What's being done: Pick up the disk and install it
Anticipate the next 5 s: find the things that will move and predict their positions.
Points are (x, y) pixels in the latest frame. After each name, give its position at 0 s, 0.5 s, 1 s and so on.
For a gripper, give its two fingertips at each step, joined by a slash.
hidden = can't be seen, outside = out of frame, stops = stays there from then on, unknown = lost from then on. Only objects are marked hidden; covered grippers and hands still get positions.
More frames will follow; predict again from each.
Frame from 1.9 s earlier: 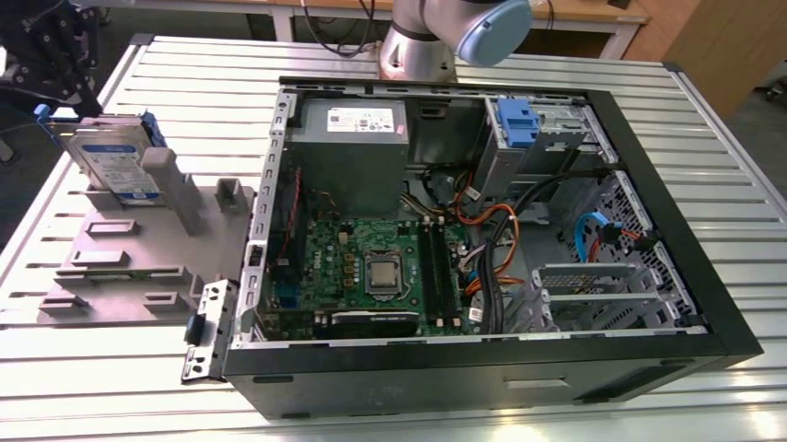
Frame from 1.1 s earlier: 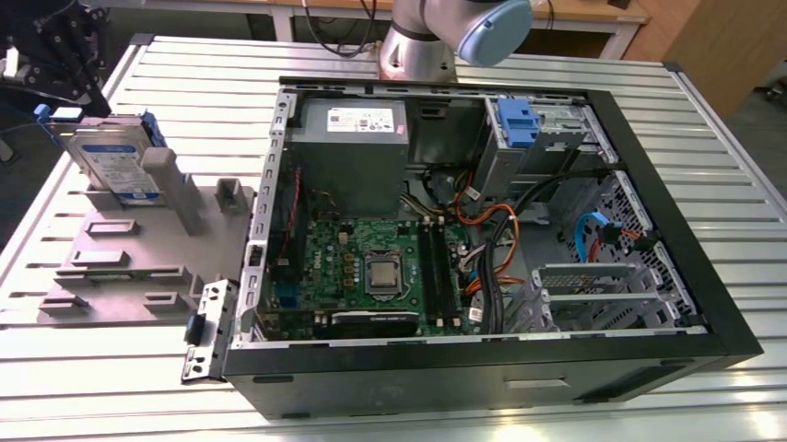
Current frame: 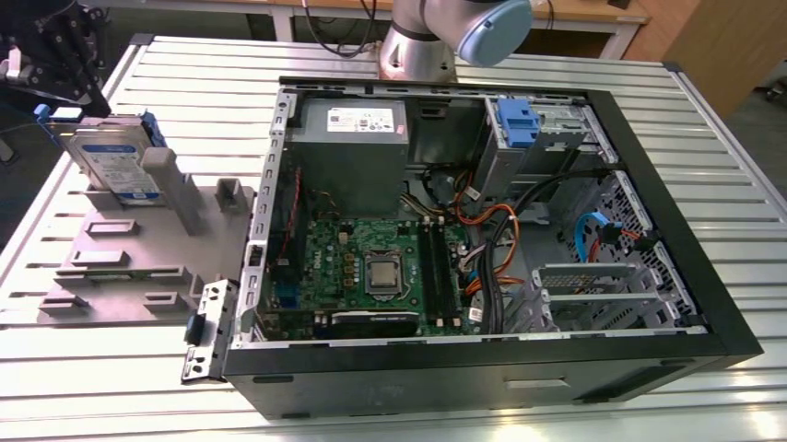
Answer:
gripper: (106, 134)/(106, 135) (106, 134)/(106, 135) (108, 132)/(104, 137) (112, 125)/(99, 144) (115, 118)/(94, 148) (114, 119)/(95, 149) (115, 122)/(99, 152) (117, 128)/(104, 158) (119, 133)/(108, 163) stops

